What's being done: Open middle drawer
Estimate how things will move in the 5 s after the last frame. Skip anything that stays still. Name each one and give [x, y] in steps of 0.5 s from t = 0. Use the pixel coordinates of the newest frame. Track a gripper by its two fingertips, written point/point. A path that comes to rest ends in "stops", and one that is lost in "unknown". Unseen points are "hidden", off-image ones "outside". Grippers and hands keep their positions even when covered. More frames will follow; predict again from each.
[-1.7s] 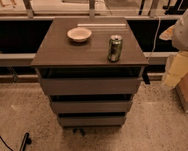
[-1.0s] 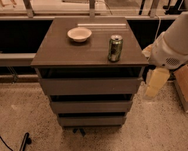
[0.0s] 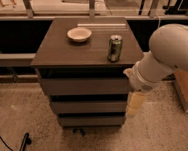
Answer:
robot gripper: [124, 72]/[129, 116] [114, 87]/[117, 129] [111, 93]/[112, 133] [110, 95]/[110, 132] [106, 96]/[106, 133] [101, 98]/[101, 133] [97, 100]/[96, 134] [94, 99]/[93, 132] [95, 99]/[93, 131] [94, 101]/[93, 131] [93, 101]/[92, 131]

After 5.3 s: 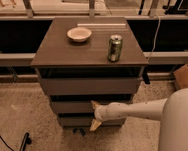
robot gripper: [91, 101]/[91, 130] [90, 103]/[90, 125] [91, 100]/[91, 125] [93, 96]/[92, 125] [94, 95]/[93, 123] [95, 94]/[93, 122] [95, 93]/[93, 122] [94, 95]/[92, 120] [93, 99]/[91, 114] [92, 100]/[91, 109] [91, 101]/[90, 108]

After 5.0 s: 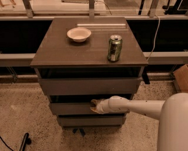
robot gripper: [91, 101]/[90, 108] [91, 101]/[90, 108] [91, 101]/[90, 108] [91, 100]/[91, 118] [92, 94]/[91, 123] [90, 96]/[90, 120] [89, 98]/[90, 117] [92, 95]/[92, 121] [93, 95]/[92, 120] [92, 98]/[92, 117] [92, 101]/[91, 115]

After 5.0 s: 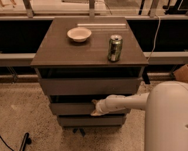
gray drawer: [91, 104] [91, 106] [91, 107] stops
robot gripper: [92, 101]/[91, 115] [91, 104]/[90, 113] [90, 107]/[90, 114] [91, 102]/[91, 120] [91, 100]/[92, 123] [92, 101]/[92, 123] [92, 106]/[90, 120] [91, 107]/[90, 120] [91, 107]/[91, 127] [92, 106]/[92, 132] [93, 104]/[93, 133]

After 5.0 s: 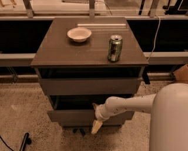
gray drawer: [91, 108] [91, 108] [91, 108] [91, 109] [91, 112] [91, 114] stops
robot gripper: [93, 104]/[93, 133] [92, 104]/[92, 131] [90, 106]/[90, 125] [88, 109]/[89, 122] [87, 115]/[88, 128] [85, 117]/[89, 135] [85, 110]/[91, 140] [85, 112]/[92, 143] [86, 119]/[90, 146] [86, 120]/[88, 142] [86, 120]/[87, 140]

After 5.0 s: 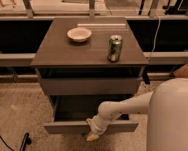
gray drawer: [91, 114] [91, 115] [91, 115] [91, 115] [91, 115] [91, 115] [91, 115] [91, 118] [91, 120] stops
robot gripper: [86, 120]/[87, 140] [86, 120]/[88, 143] [86, 121]/[90, 150] [87, 120]/[93, 150] [89, 118]/[94, 150] [88, 117]/[93, 146] [86, 121]/[90, 145] [85, 125]/[87, 142] [83, 130]/[85, 140] [82, 131]/[86, 145] [80, 132]/[88, 150]

